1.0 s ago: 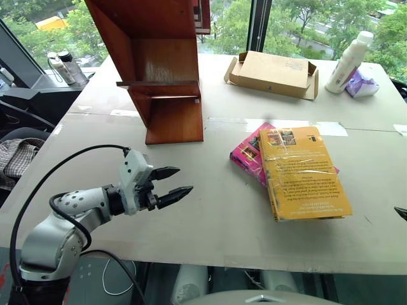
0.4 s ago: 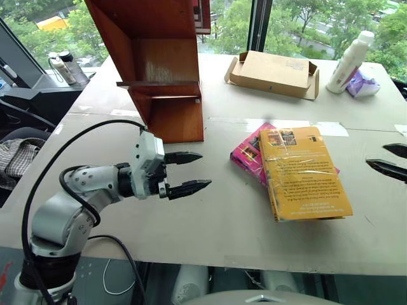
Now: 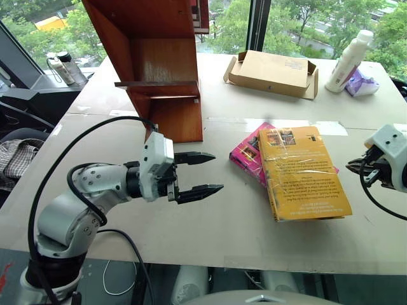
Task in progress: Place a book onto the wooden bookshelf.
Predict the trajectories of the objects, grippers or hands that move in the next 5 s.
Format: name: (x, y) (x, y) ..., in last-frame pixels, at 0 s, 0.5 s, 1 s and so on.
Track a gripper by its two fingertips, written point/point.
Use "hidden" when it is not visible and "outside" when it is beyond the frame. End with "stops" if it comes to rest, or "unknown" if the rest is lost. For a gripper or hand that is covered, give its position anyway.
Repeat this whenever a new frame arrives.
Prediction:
yellow book: (301, 172) (293, 172) (277, 173) (277, 173) (277, 173) (277, 173) (277, 173) (280, 149) (291, 88) (264, 34) (174, 57)
left gripper: (216, 158)/(224, 186) (214, 168)/(224, 195) (205, 175)/(216, 198) (215, 176)/(224, 185) (225, 177)/(231, 173) (236, 174)/(243, 168) (252, 180)/(259, 175) (256, 159)/(260, 159) (257, 109)/(261, 117) (225, 36)/(228, 47) (160, 52)/(162, 66)
right gripper: (348, 163)/(345, 166) (322, 170)/(321, 173) (301, 168)/(301, 172) (334, 160)/(328, 179) (367, 152)/(355, 186) (363, 141)/(358, 178) (368, 146)/(366, 185) (377, 146)/(371, 184) (378, 128)/(368, 159) (382, 112)/(368, 139) (372, 80)/(355, 113)

